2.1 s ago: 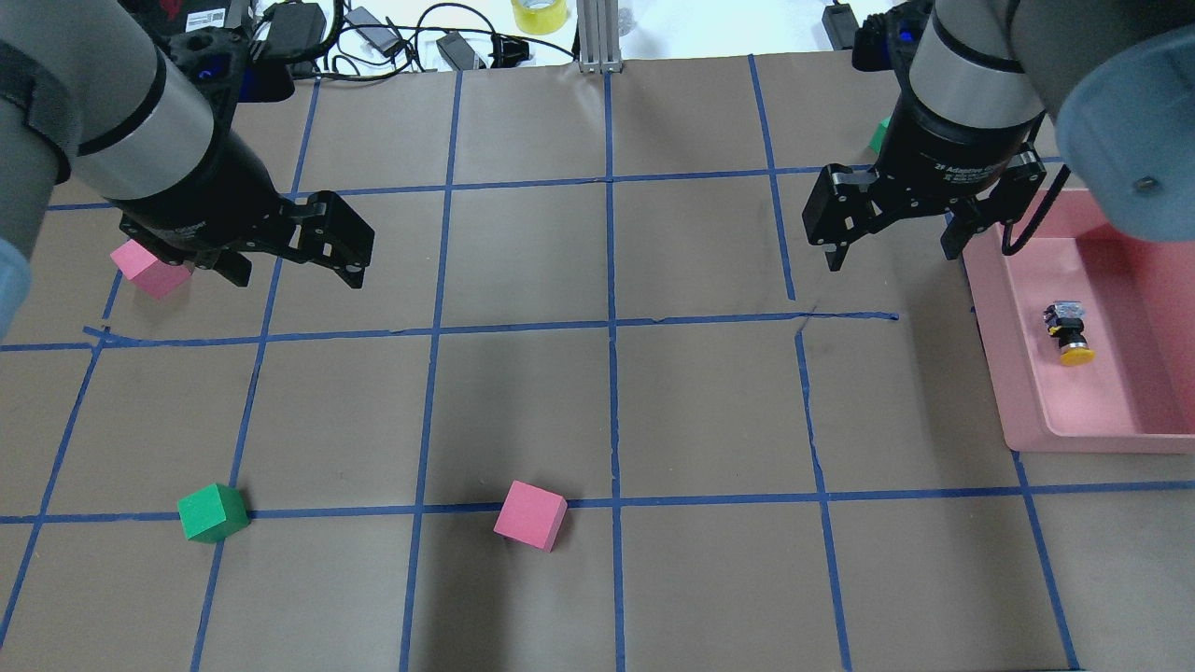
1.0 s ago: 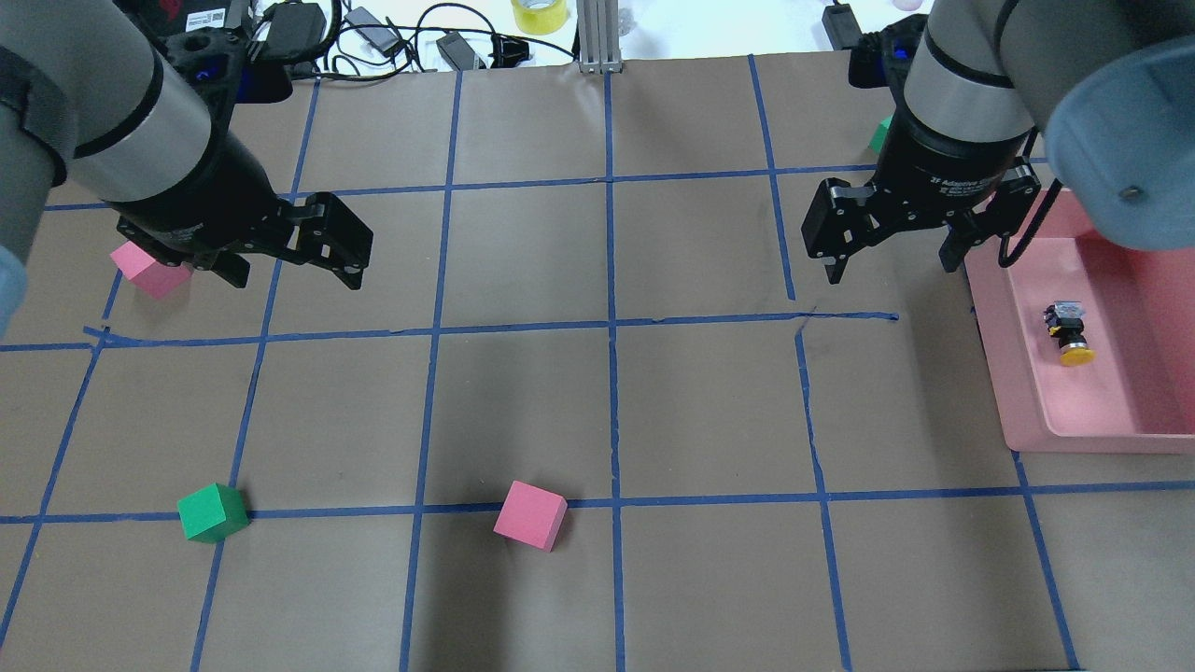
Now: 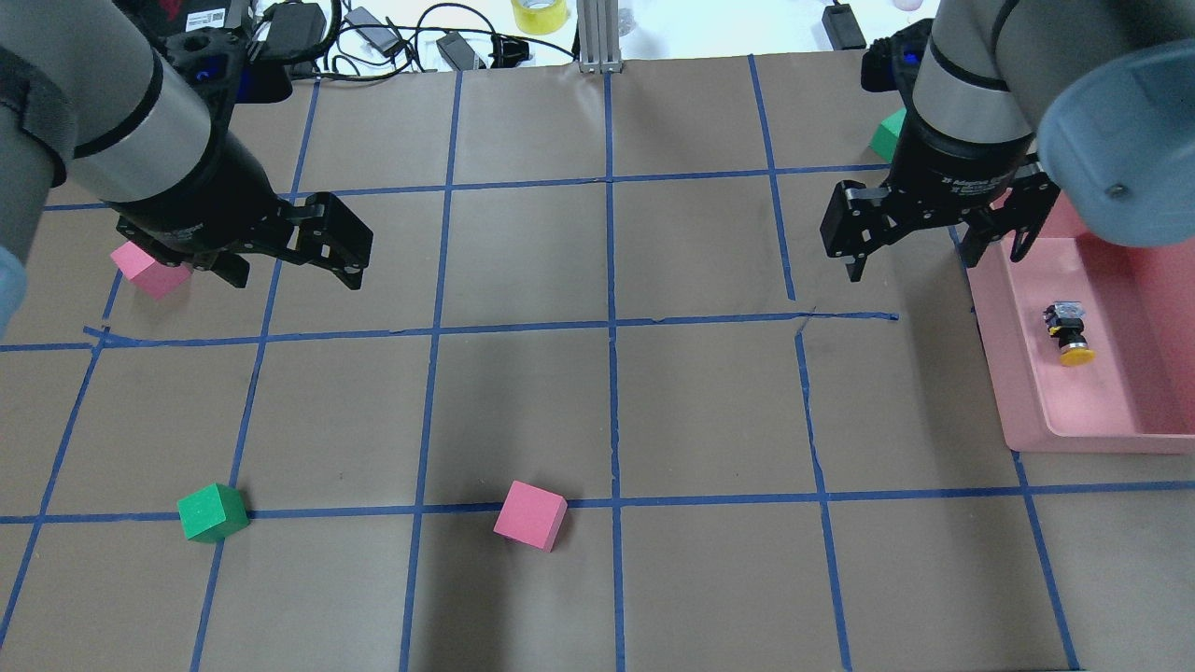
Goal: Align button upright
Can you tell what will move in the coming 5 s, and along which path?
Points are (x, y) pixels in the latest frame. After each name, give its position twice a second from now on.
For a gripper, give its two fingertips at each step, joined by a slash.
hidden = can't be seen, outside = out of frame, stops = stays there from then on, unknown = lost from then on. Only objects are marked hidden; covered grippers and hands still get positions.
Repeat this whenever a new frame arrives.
yellow-capped black push button: (1068, 332) (1068, 332) (1068, 332) (1068, 332) (1068, 332) (1068, 332) (1068, 332) (1068, 332) (1084, 331) (1120, 309) (1132, 260)
robot's right gripper: (853, 273)/(958, 260) (958, 235)/(1065, 225) (1050, 243)/(1146, 235) (1078, 274)/(1163, 271) (1066, 288)/(1146, 286) (1053, 306)/(1128, 305) (1046, 321)/(1119, 321) (1042, 332)/(1111, 332) (1072, 343)/(1107, 343) (1109, 319)/(1138, 319) (1130, 268)/(1161, 267)

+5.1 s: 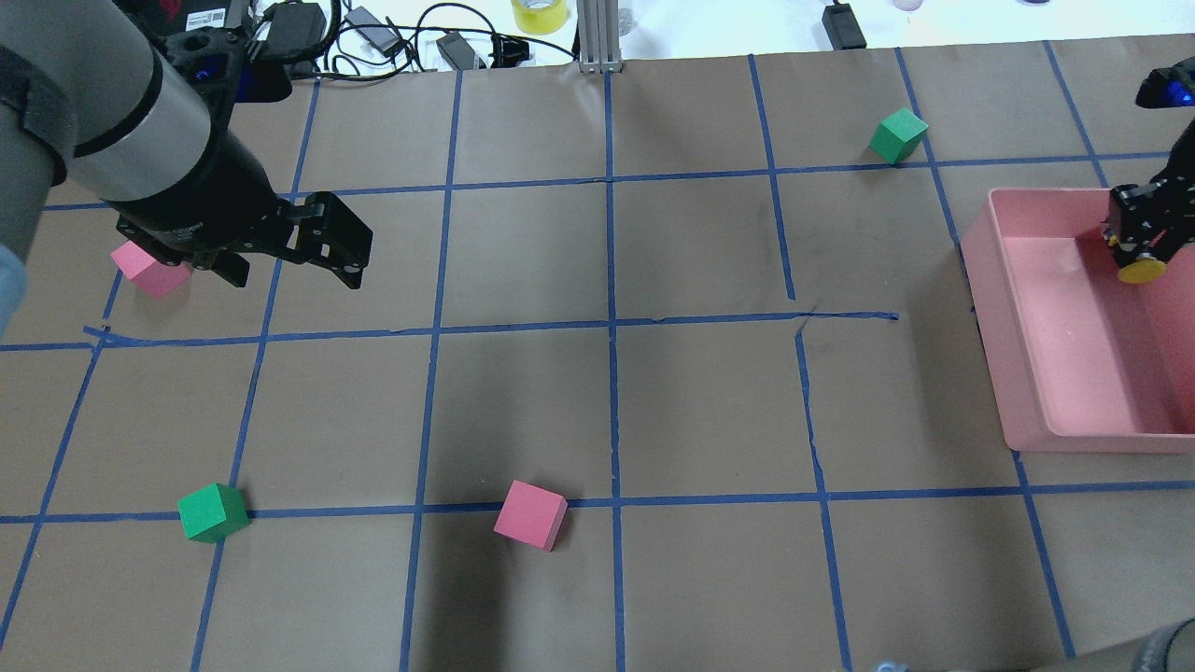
yellow-capped black push button: (1133, 252) (979, 221) (850, 236) (725, 255) (676, 271) (641, 276) (624, 279) (607, 281) (602, 282) stops
robot's left gripper: (249, 278)/(354, 278) (250, 288)/(355, 288) (251, 296)/(355, 297) (250, 301)/(355, 302) (251, 303)/(355, 303) (251, 303)/(355, 304) (250, 304)/(355, 305) (250, 305)/(355, 305) (250, 306)/(355, 306) (257, 320)/(360, 320) (266, 340)/(367, 340)
robot's right gripper: (1123, 262)/(1154, 260) (969, 230)/(998, 226) (810, 240)/(837, 236) (712, 265)/(738, 262) (663, 282)/(688, 280) (631, 287)/(654, 285) (611, 291)/(634, 290) (596, 293)/(619, 292) (591, 292)/(613, 291) (588, 294)/(610, 293) (578, 275)/(640, 271)

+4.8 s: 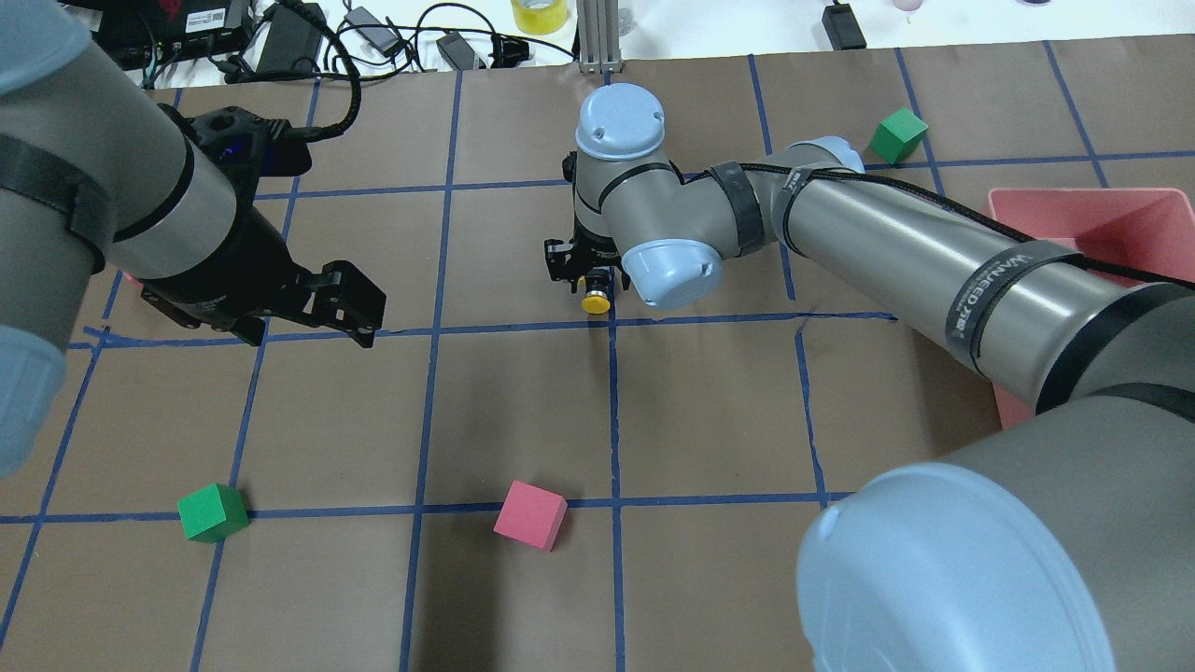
robot's left gripper: (265, 336)/(366, 336) (271, 346)/(371, 346) (340, 338)/(431, 337) (438, 336)/(520, 336) (466, 294)/(544, 296) (496, 269)/(567, 270) (535, 262)/(600, 260) (560, 281)/(623, 282) (574, 295)/(630, 297) (593, 293)/(620, 295) (596, 248)/(625, 247)
robot's right gripper: (579, 287)/(621, 284) (622, 257)/(695, 249) (746, 230)/(830, 219) (792, 228)/(888, 214) (824, 220)/(922, 200) (833, 217)/(932, 196) (825, 210)/(925, 192) (812, 211)/(911, 196) stops

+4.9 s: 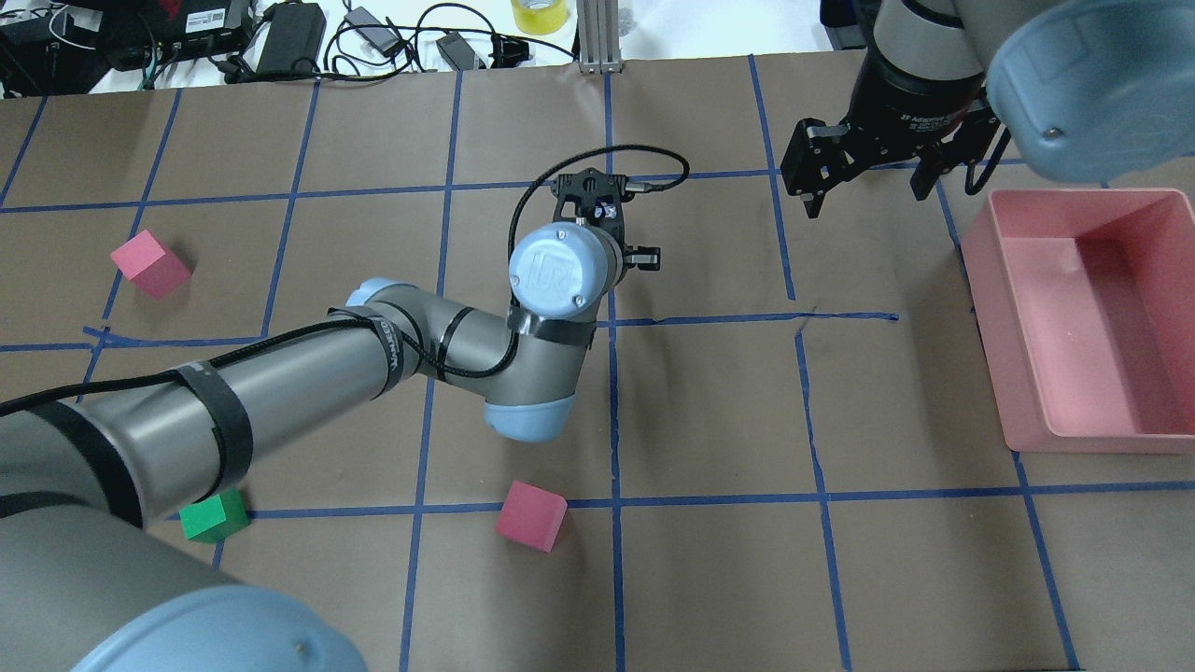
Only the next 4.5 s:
yellow-capped black push button: hidden (618, 276) (625, 290) (624, 297) (615, 300) stops
robot's left gripper: (596, 253)/(625, 253) (602, 269)/(631, 259) (622, 311)/(647, 293) (620, 314)/(643, 295) (597, 298)/(644, 259) (540, 254)/(604, 210) (401, 265)/(489, 250) (265, 256)/(363, 256) (245, 220)/(339, 238) (241, 216)/(336, 235)

